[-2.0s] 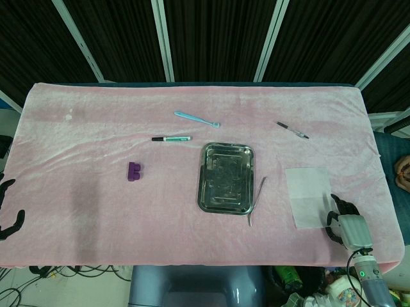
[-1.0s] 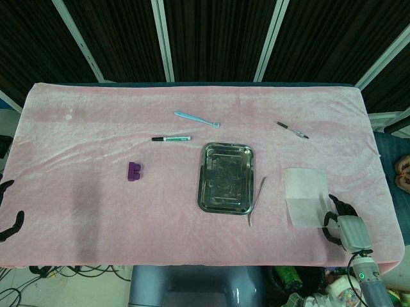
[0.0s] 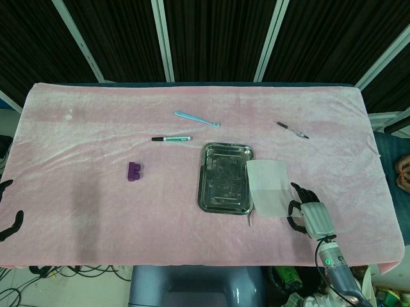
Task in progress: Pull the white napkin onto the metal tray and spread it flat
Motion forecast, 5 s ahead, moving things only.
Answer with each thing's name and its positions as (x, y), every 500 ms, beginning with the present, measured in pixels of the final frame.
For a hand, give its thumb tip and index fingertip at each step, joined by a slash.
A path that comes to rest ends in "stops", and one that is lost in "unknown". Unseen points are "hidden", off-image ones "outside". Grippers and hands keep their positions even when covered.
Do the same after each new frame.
white napkin: (270, 189) (256, 189) (245, 187) (236, 186) (228, 183) (229, 180) stops
right robot hand: (289, 217)/(290, 214) (277, 216)/(278, 212) (265, 214)/(266, 210) (253, 213)/(254, 210) (243, 211)/(244, 207) (242, 209)/(243, 206) (243, 209)/(245, 206) (243, 208)/(244, 205) (242, 206)/(243, 203) (240, 206)/(243, 202) (239, 209)/(240, 202)

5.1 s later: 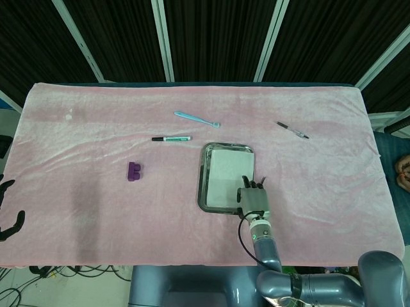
right robot hand: (239, 209)/(239, 201) (236, 209)/(236, 200) (235, 208)/(234, 196) (235, 210)/(233, 187) (232, 205)/(230, 181) (227, 194)/(225, 171) (225, 194)/(223, 173) (224, 195)/(222, 174) (223, 195)/(221, 173) (224, 194)/(221, 173) (227, 195)/(222, 175)

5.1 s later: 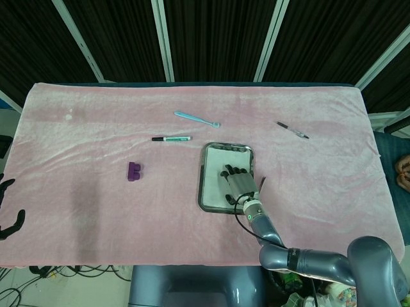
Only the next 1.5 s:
right robot hand: (227, 196)/(222, 175) (229, 192)/(222, 169) (257, 189)/(250, 158) (313, 203)/(315, 167)

